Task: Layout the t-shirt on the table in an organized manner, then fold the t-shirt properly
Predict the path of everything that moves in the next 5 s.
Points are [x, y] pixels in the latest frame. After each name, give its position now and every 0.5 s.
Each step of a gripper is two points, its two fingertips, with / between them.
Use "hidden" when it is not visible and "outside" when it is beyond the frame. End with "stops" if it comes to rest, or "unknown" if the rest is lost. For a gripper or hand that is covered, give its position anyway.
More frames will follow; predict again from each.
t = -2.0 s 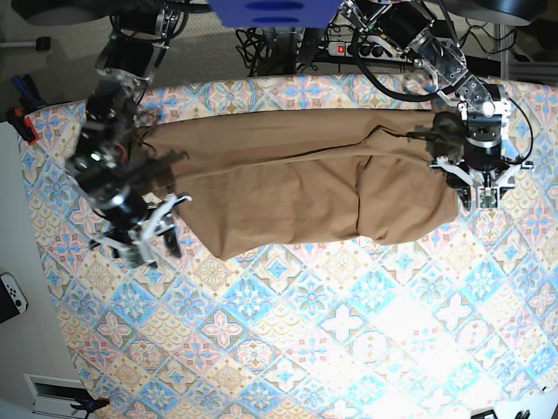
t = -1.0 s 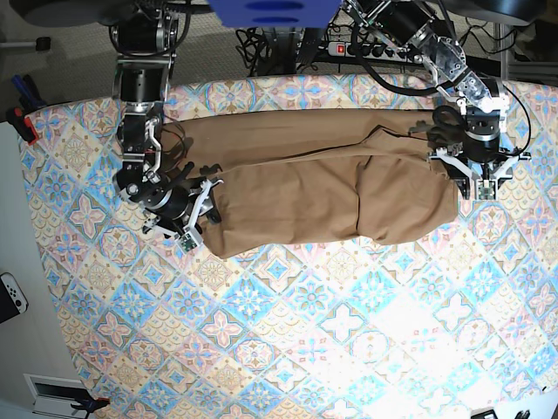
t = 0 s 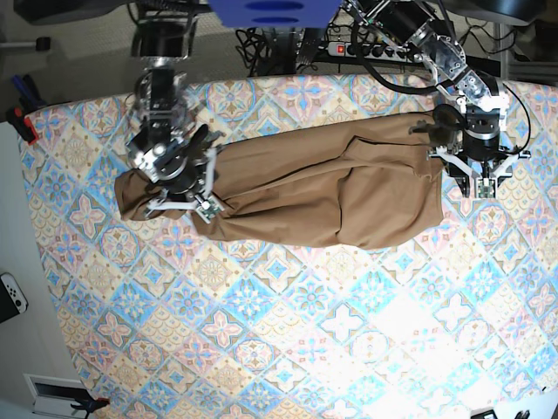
robot's left gripper: [481, 199]/[462, 199] [481, 199]/[462, 199] [480, 194]/[461, 194] [479, 193]/[460, 192] [475, 188]/[457, 188] [475, 188]/[457, 188] [475, 188]/[457, 188] [475, 188]/[456, 188] [474, 185]/[456, 184] [450, 196]/[431, 193] [395, 183]/[378, 177]
robot's right gripper: [184, 202]/[182, 203] [210, 179]/[209, 180] [217, 178]/[208, 186] [202, 216]/[189, 223] [199, 227]/[187, 235] [203, 197]/[192, 204] [211, 192]/[200, 199] [218, 184]/[216, 185] [187, 187]/[186, 188] [185, 199]/[183, 200] [185, 199]/[183, 200]

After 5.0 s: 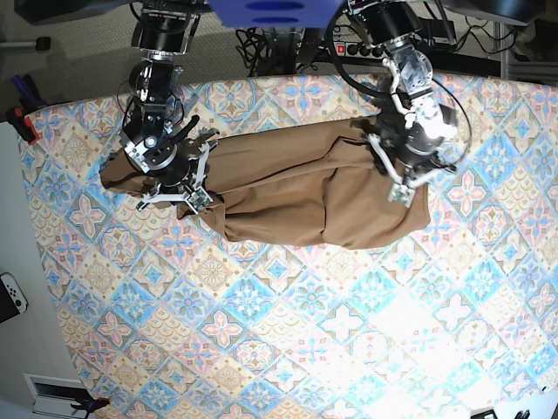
brown t-shirt: [303, 181] [289, 189] [287, 194] [285, 199] [285, 200] [286, 199] [318, 196] [337, 195] stops
robot's left gripper: [395, 183]/[378, 177] [393, 184]/[377, 178] [402, 174]/[386, 167] [399, 167]/[397, 166] [399, 167]/[397, 166] [408, 167]/[406, 167] [465, 162]/[464, 161] [481, 166]/[481, 165] [479, 165]/[478, 165] [471, 164]/[471, 163] [471, 163]/[470, 163]
robot's right gripper: [185, 199]/[183, 200] [169, 248]/[167, 249] [184, 237]/[183, 238] [177, 282]/[177, 282] [178, 271]/[175, 272] [172, 288]/[145, 296] [144, 269]/[117, 269] [108, 260]/[80, 258] [137, 233]/[108, 231] [180, 204]/[150, 209] [207, 198]/[178, 207]

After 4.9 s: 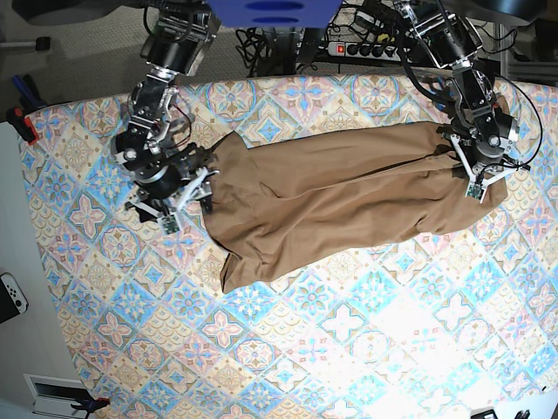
brown t-shirt: [337, 195] [335, 194] [334, 194] [320, 188] [299, 185] [283, 186] [279, 187] [269, 188] [255, 190] [251, 190] [249, 190]
robot's left gripper: [471, 163]/[470, 163] [471, 163]/[470, 163] [453, 158]/[452, 158] [443, 161]/[443, 161] [436, 183]/[435, 183] [447, 169]/[446, 169] [446, 168]/[446, 168] [446, 168]/[446, 168] [447, 168]/[446, 168] [447, 167]/[446, 167] [441, 164]/[441, 164]
robot's right gripper: [198, 203]/[169, 211] [220, 189]/[193, 198] [208, 192]/[207, 193] [162, 183]/[161, 183] [129, 173]/[128, 173] [109, 182]/[108, 182] [107, 182]/[107, 182] [102, 195]/[101, 195] [92, 194]/[91, 194] [79, 207]/[61, 202] [59, 191]/[40, 186]

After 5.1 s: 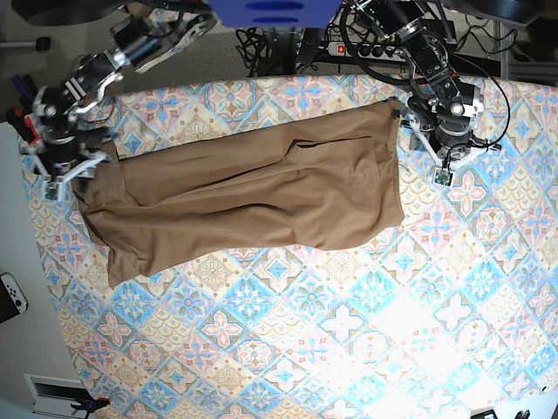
robot's left gripper: [441, 165]/[440, 164] [441, 164]/[440, 163] [441, 163]/[440, 163] [441, 163]/[440, 163] [441, 163]/[440, 163] [441, 154]/[440, 154] stops
robot's right gripper: [79, 180]/[59, 175] [96, 158]/[78, 154] [112, 145]/[94, 139] [105, 143]/[105, 143] [83, 156]/[82, 156] [86, 189]/[86, 189] [93, 193]/[92, 193] [98, 206]/[90, 204] [70, 210]/[45, 202] [82, 210]/[82, 210] [118, 179]/[118, 179]

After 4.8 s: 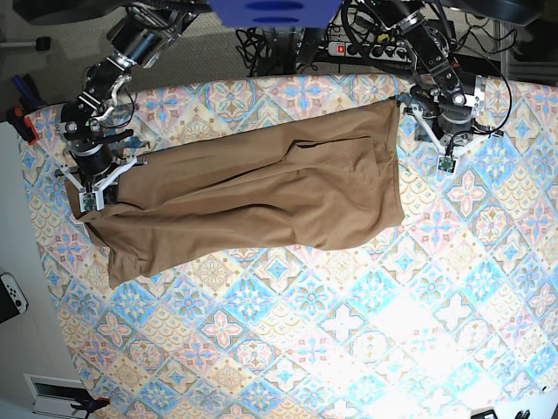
brown t-shirt: [249, 191] [249, 192] [249, 193] [248, 195] [247, 197] [245, 198] [244, 198] [243, 199] [266, 191] [282, 185] [292, 181]
robot's left gripper: [444, 150]/[443, 150] [447, 166]/[446, 166] [365, 162]/[365, 162] [357, 174]/[356, 174] [366, 174]/[365, 174] [374, 175]/[374, 174] [378, 172]/[378, 172] [393, 170]/[393, 170] [421, 159]/[421, 159] [425, 157]/[424, 156] [436, 164]/[419, 157]
robot's right gripper: [108, 190]/[108, 190] [127, 179]/[127, 179] [128, 179]/[128, 179] [111, 192]/[111, 192] [103, 197]/[103, 197] [84, 206]/[84, 206] [85, 202]/[85, 202] [84, 172]/[84, 172] [86, 176]/[85, 176] [72, 192]/[72, 192] [95, 215]/[75, 216]

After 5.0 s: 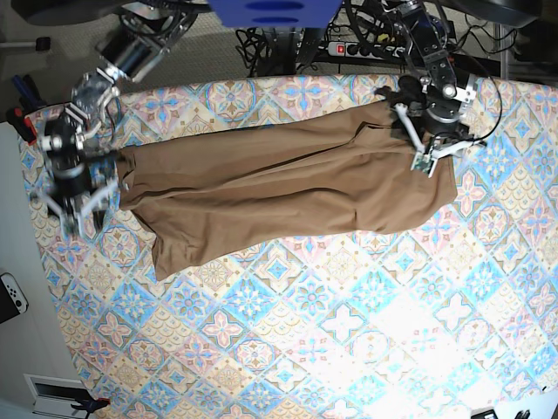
brown t-shirt: [292, 181] [292, 181] [292, 181] [292, 181] [292, 181] [292, 181] [291, 181] [291, 181] [289, 180] [281, 179] [271, 176]
robot's left gripper: [436, 164]/[419, 157] [449, 170]/[425, 163] [460, 163]/[437, 157] [456, 160]/[433, 154] [456, 174]/[432, 169] [461, 228]/[436, 225] [449, 214]/[428, 210] [425, 217]/[424, 217] [437, 203]/[436, 203] [450, 208]/[450, 207] [419, 163]/[418, 162]
robot's right gripper: [95, 215]/[75, 216] [143, 264]/[124, 268] [164, 258]/[147, 262] [160, 243]/[144, 246] [158, 242]/[142, 244] [158, 242]/[143, 244] [155, 241]/[139, 243] [153, 241]/[140, 242] [144, 240]/[143, 240] [143, 239]/[142, 240] [137, 237]/[135, 237]

